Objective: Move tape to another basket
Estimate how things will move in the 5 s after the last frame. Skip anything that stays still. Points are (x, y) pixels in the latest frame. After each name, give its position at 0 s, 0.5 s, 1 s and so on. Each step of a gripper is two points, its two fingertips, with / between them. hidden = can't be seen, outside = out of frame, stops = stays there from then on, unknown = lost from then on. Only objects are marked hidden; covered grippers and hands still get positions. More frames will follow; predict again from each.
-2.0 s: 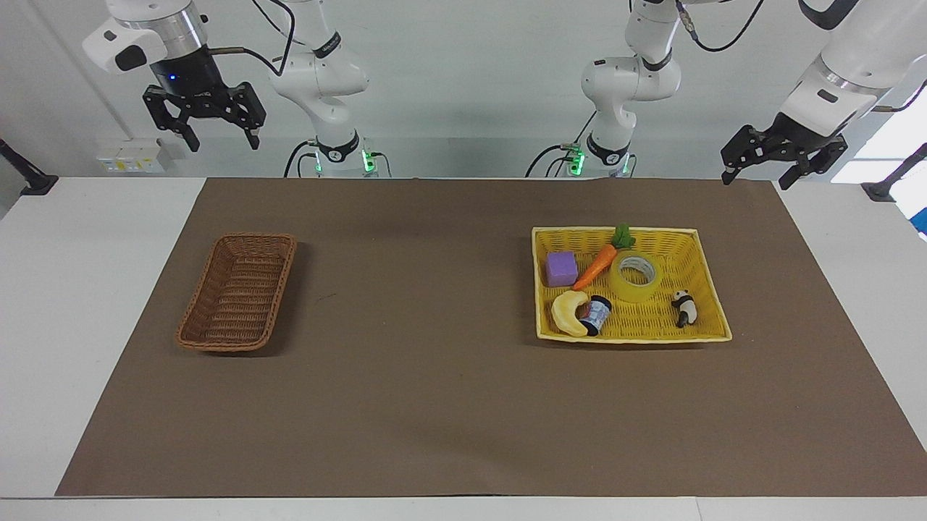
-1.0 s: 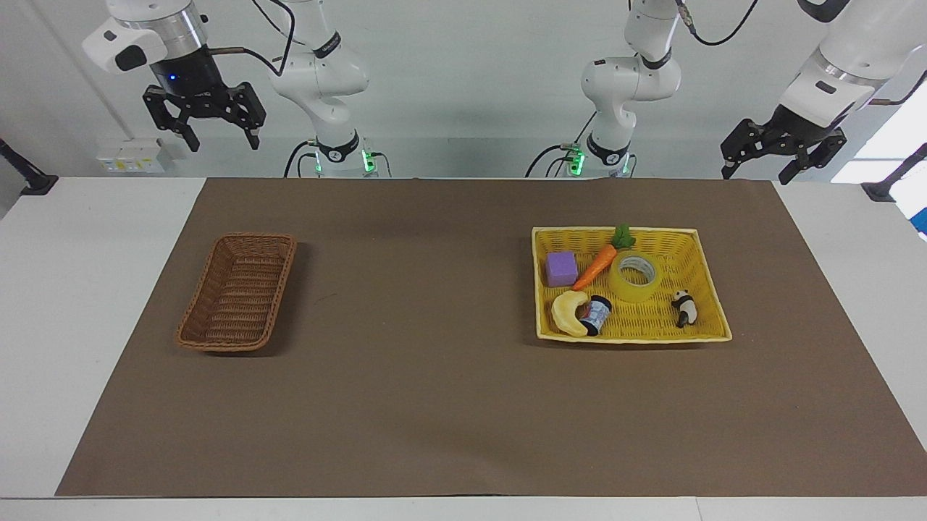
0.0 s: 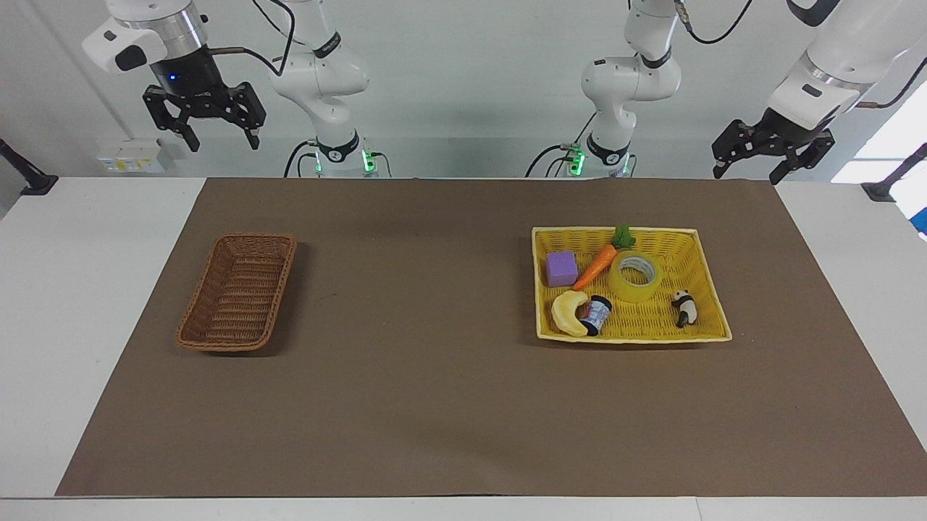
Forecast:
yellow tape roll: (634, 275) (634, 275) (634, 275) (634, 275) (634, 275) (634, 275) (634, 269) (650, 261) (680, 231) (701, 191) (695, 163)
robot's left gripper: (720, 175)/(773, 179) (690, 178)/(742, 183) (674, 211)/(720, 215) (675, 238)/(717, 239) (642, 267)/(680, 266) (633, 277)/(660, 276) (643, 275)/(652, 275) (661, 267)/(671, 267) (697, 237)/(707, 237) (713, 196)/(724, 196) (707, 170)/(717, 170)

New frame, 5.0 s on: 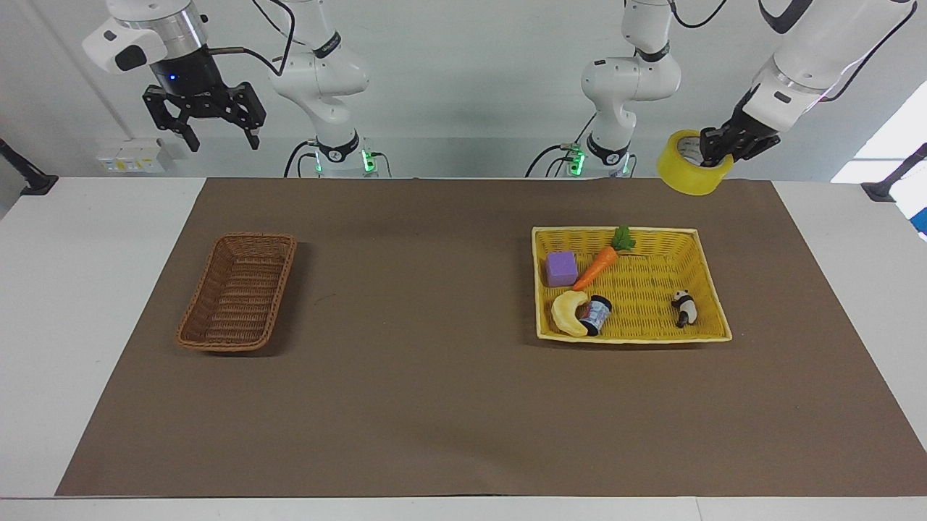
yellow tape roll: (695, 162) (690, 165) (624, 173) (548, 178) (487, 177) (457, 171) (442, 173) (404, 195) (316, 232) (241, 267) (219, 290)
robot's left gripper: (706, 171)/(717, 170) (702, 173)/(713, 173) (640, 178)/(650, 178) (556, 187)/(566, 187) (492, 187)/(501, 189) (462, 178)/(471, 181) (453, 178)/(462, 182) (442, 172)/(469, 182) (483, 187)/(513, 195) (558, 215)/(594, 213) (654, 225)/(696, 229)
robot's right gripper: (198, 147)/(254, 145) (198, 147)/(254, 145) (238, 143)/(292, 134) (329, 163)/(374, 141) (406, 164)/(445, 137) (419, 181)/(456, 155) (430, 179)/(449, 166) (413, 191)/(413, 191) (328, 230)/(328, 230) (245, 260)/(245, 260) (215, 291)/(215, 291)

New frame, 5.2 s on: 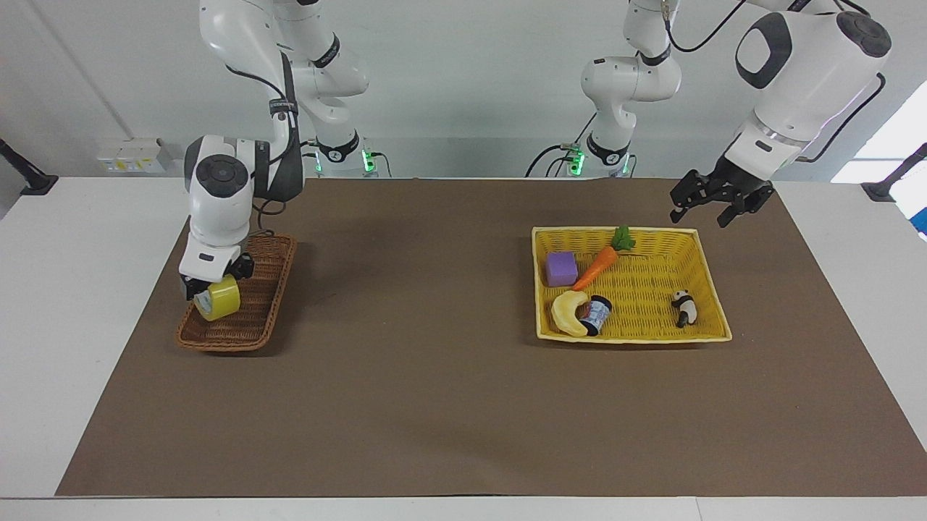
yellow tape roll: (217, 297) (228, 297) (238, 294) (246, 289) stops
robot's left gripper: (678, 219)/(722, 222) (700, 199)/(750, 202) (710, 183)/(762, 186) stops
robot's right gripper: (217, 292)/(217, 292) (232, 295)/(234, 294) (219, 295)/(252, 285) (237, 272)/(281, 263) (233, 228)/(282, 226) (198, 182)/(247, 187) (187, 186)/(235, 192) (180, 140)/(232, 145) (187, 141)/(240, 144) (188, 141)/(242, 141) (197, 137)/(250, 138)

